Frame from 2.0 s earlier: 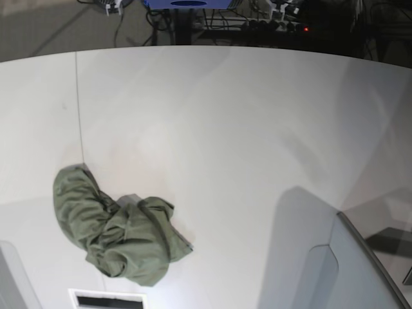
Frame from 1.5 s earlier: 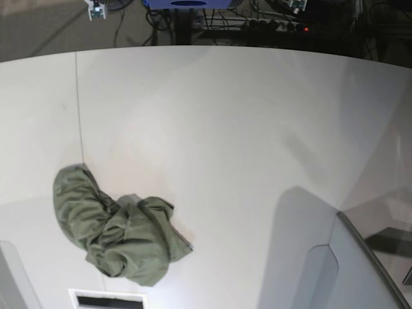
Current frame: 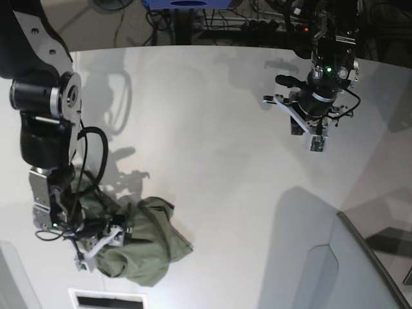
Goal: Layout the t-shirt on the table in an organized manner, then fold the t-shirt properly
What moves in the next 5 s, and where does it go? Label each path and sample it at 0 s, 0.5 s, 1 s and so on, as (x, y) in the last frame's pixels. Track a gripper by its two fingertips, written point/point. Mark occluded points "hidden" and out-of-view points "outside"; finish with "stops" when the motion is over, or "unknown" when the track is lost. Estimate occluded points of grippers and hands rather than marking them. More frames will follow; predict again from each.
green t-shirt: (119, 228) (119, 229) (127, 217) (145, 186) (150, 179) (151, 177) (153, 175) (157, 171) (161, 169) stops
robot's left gripper: (295, 131)/(295, 131) (295, 129)/(295, 129) (296, 130)/(296, 130) (296, 132)/(296, 132) (304, 125)/(304, 125) (327, 115)/(324, 115) (327, 116)/(324, 116) (327, 112)/(324, 112) (326, 112)/(323, 112) (325, 106)/(322, 106) (315, 103)/(312, 102)
robot's right gripper: (131, 241)/(106, 239) (125, 227)/(116, 225) (149, 193)/(149, 193) (201, 122)/(200, 123) (194, 144)/(164, 158) (184, 151)/(157, 159) (188, 154)/(186, 155) (227, 145)/(225, 146) (252, 130)/(231, 144) (169, 145)/(144, 161) (168, 138)/(157, 160)

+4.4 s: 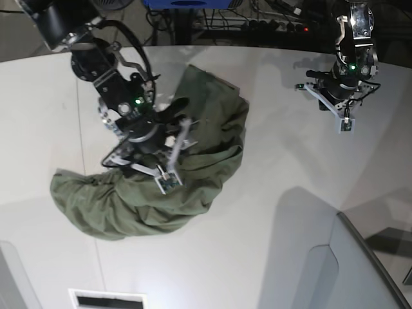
green t-shirt: (164, 167) (164, 167) (164, 167) (164, 167) (164, 167) (164, 167) (164, 167) (165, 166) (216, 189) (308, 191) (328, 182)
robot's left gripper: (325, 107)/(322, 107) (321, 103)/(318, 103) (309, 96)/(306, 96) (306, 96)/(303, 96) (252, 96)/(249, 96) (272, 118)/(245, 105) (248, 149)/(222, 135) (239, 163)/(237, 162) (327, 232)/(325, 231) outside (358, 274)/(356, 273)
robot's right gripper: (187, 153)/(159, 168) (165, 131)/(154, 154) (166, 154)/(156, 176) (160, 165)/(153, 177) (156, 168)/(155, 169) (157, 164)/(157, 165) (157, 164)/(157, 165) (157, 168)/(157, 169) (164, 238)/(163, 239) (244, 172)/(244, 173) (208, 179)/(208, 180)

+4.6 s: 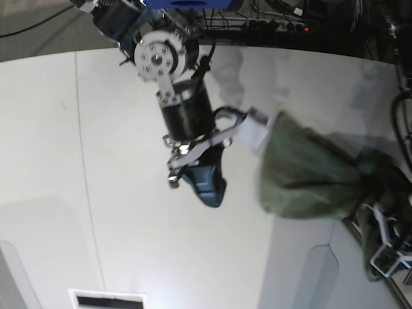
green t-shirt: (335, 185) (326, 181) (321, 179) (321, 179) (321, 179) (321, 179) (317, 180) (293, 190) (238, 197) (242, 200) (264, 218)
robot's left gripper: (386, 278)/(385, 277) (341, 290)/(340, 288) (304, 292)/(302, 290) (305, 286)/(304, 284) (305, 287)/(304, 285) (303, 287)/(302, 285) (282, 278)/(281, 276) (292, 288)/(291, 286) outside outside outside
robot's right gripper: (231, 194)/(231, 194) (209, 162)/(208, 163) (250, 160)/(221, 186) (281, 217)/(250, 232) (282, 224)/(251, 235) (284, 217)/(262, 224) (280, 230)/(272, 232) (240, 241)/(238, 242) (165, 246)/(163, 246) (285, 232)/(283, 233) (295, 240)/(295, 240)

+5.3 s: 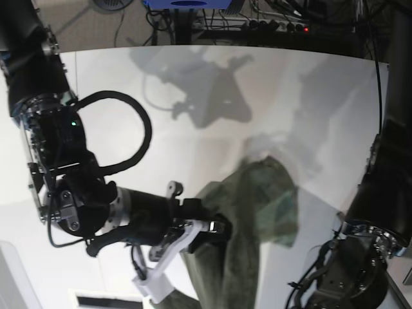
green t-shirt: (237, 243) (258, 253) (267, 252) (181, 236) (195, 230) stops
robot's left gripper: outside outside outside outside/(140, 308) (134, 300)/(130, 257) (182, 295)/(174, 252) (130, 301)/(125, 256) (224, 234)/(224, 234) (283, 178)/(283, 178) (301, 157)/(301, 157) (300, 143)/(300, 143)
robot's right gripper: (234, 235)/(234, 235) (177, 194)/(177, 194) (158, 182)/(158, 182) (142, 171)/(142, 171) (150, 171)/(150, 171) (137, 179)/(137, 179) (123, 170)/(123, 170) (99, 198)/(97, 198) (130, 204)/(113, 217) (129, 213)/(116, 226) (132, 198)/(117, 213)

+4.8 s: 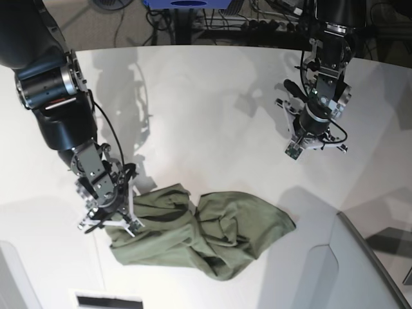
green t-shirt: (196, 230) (196, 230) (196, 230) (196, 230) (193, 231) (184, 231) (180, 232) (180, 232) (180, 232) (181, 228) (184, 206)
robot's left gripper: (300, 148)/(300, 148) (300, 144)/(300, 144) (299, 138)/(299, 137) (299, 138)/(299, 137) (299, 144)/(299, 144) (296, 134)/(296, 133) (283, 140)/(283, 140) (267, 195)/(267, 195) (248, 218)/(248, 218) (271, 198)/(271, 198) (300, 176)/(300, 176)
robot's right gripper: (127, 205)/(115, 217) (133, 199)/(118, 214) (126, 205)/(123, 208) (111, 214)/(111, 215) (124, 226)/(123, 227) (11, 252)/(10, 253) (108, 211)/(96, 220) (146, 209)/(146, 209) (163, 215)/(162, 215) (148, 198)/(148, 198) (136, 166)/(136, 166)

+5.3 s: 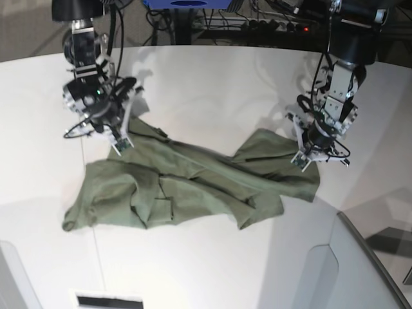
green t-shirt: (186, 182) (208, 167) (209, 167) (209, 167) (209, 167) (202, 174) (202, 178) stops
robot's left gripper: (304, 156)/(304, 156) (323, 153)/(323, 153) (343, 151)/(343, 151) (351, 147)/(351, 147) (351, 147)/(351, 147) (345, 147)/(345, 147) (338, 139)/(338, 139) (308, 135)/(308, 135) (317, 114)/(317, 114) (316, 146)/(316, 146) (316, 129)/(316, 129)
robot's right gripper: (122, 129)/(122, 129) (119, 137)/(106, 144) (117, 175)/(90, 176) (128, 170)/(104, 168) (116, 169)/(115, 169) (143, 249)/(142, 249) (90, 278)/(66, 271) (130, 216)/(127, 216) (105, 201)/(102, 200) (99, 198)/(97, 198) (120, 209)/(118, 209)

